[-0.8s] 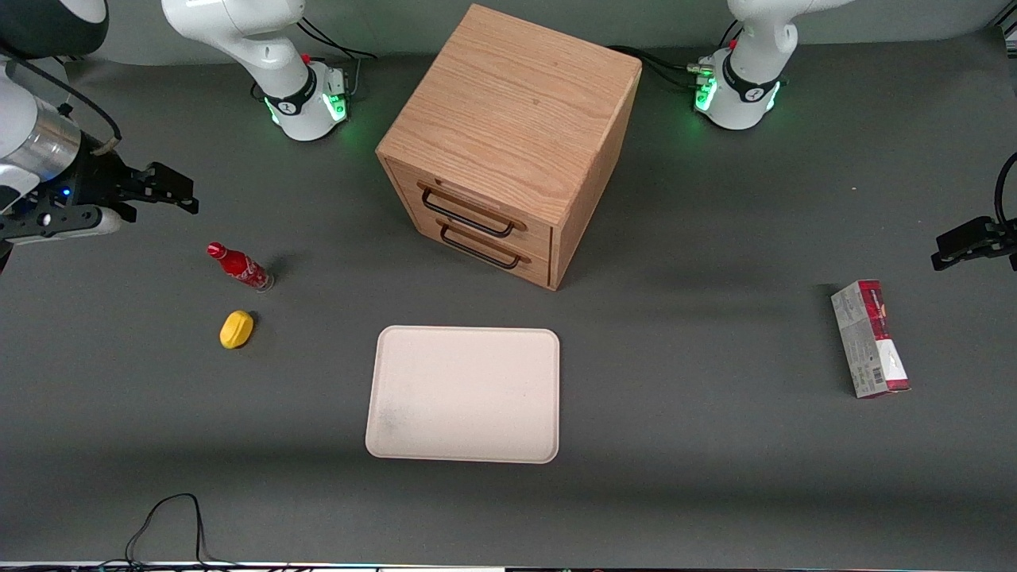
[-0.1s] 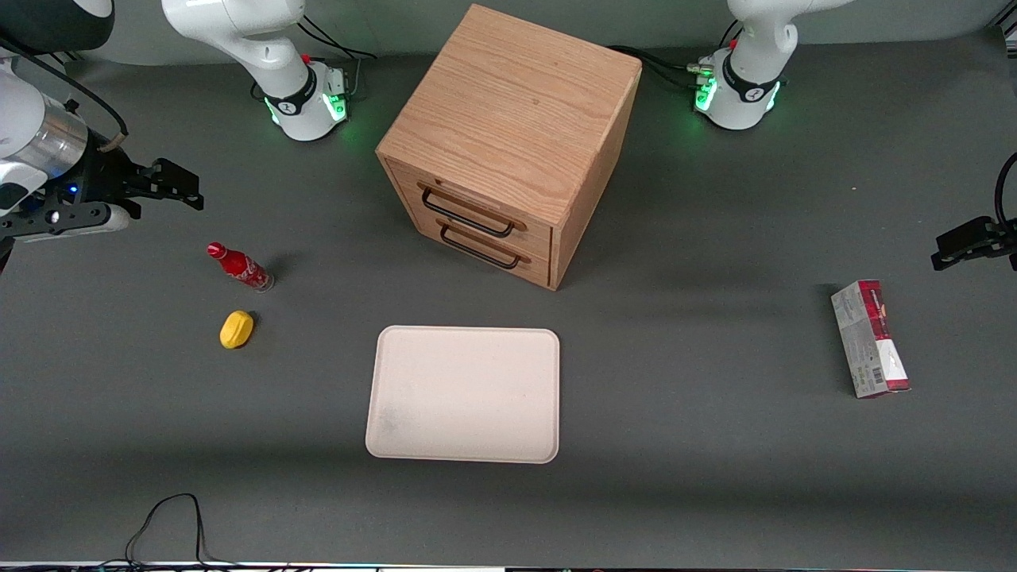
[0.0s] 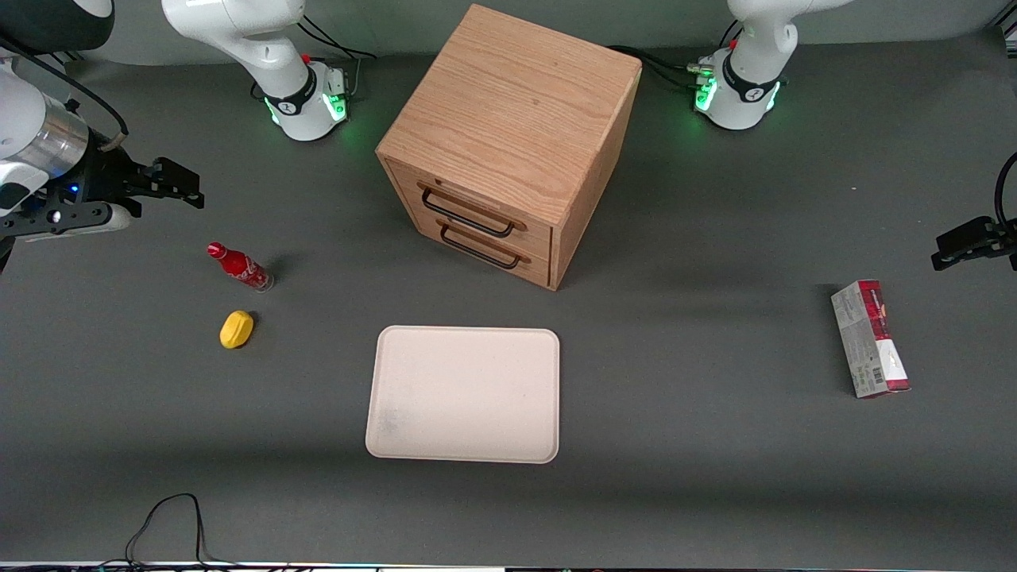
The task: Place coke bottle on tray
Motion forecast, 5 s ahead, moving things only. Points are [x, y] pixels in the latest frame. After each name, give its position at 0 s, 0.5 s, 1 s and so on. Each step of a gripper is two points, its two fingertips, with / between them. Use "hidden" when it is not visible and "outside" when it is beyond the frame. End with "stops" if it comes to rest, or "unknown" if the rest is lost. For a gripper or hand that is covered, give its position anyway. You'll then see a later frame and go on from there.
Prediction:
red coke bottle: [242, 267] [242, 267] [242, 267] [242, 267] [242, 267] [242, 267] [242, 267] [225, 261] [157, 237] [162, 270] [309, 356]
gripper: [143, 211]/[200, 203] [87, 197]/[143, 189] [85, 182]/[140, 173] [159, 232]/[206, 225] [192, 250]/[235, 244] [196, 251]/[238, 246] [208, 252]/[229, 249] [206, 249]/[220, 247] [117, 216]/[135, 214] [107, 251]/[127, 249] [275, 338]/[293, 340]

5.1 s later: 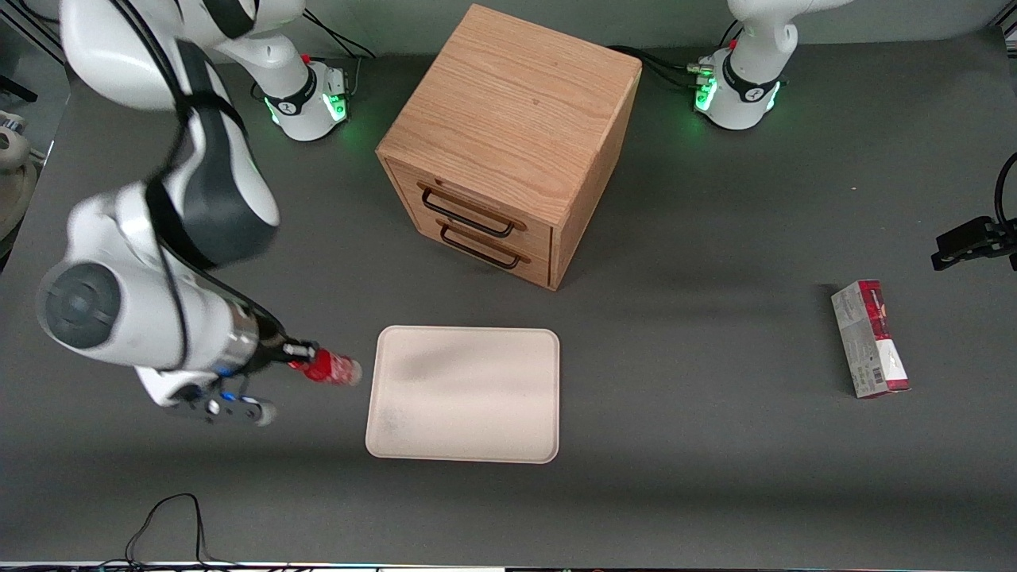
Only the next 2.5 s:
red coke bottle: [329, 367] [351, 387] [374, 407] [388, 419] stops
gripper: [291, 352]/[309, 354] [339, 402]/[355, 405] [357, 406]/[372, 410] [346, 402]/[388, 410] [309, 378]/[360, 386] [185, 287]/[241, 286]

